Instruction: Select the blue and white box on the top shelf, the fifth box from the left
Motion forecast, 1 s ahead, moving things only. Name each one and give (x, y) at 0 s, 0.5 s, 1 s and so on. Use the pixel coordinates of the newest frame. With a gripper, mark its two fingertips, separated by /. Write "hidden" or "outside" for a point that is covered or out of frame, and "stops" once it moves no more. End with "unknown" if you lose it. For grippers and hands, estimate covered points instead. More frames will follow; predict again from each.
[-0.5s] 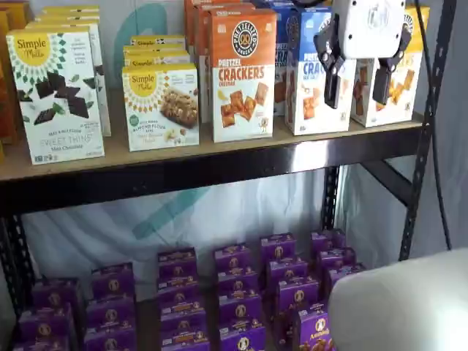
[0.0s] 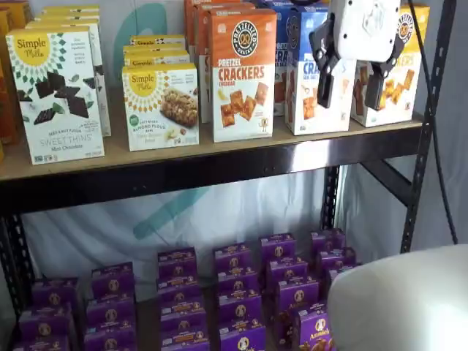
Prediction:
gripper: (324, 107)/(374, 110) (314, 99)/(359, 98) (312, 78)/(355, 75)

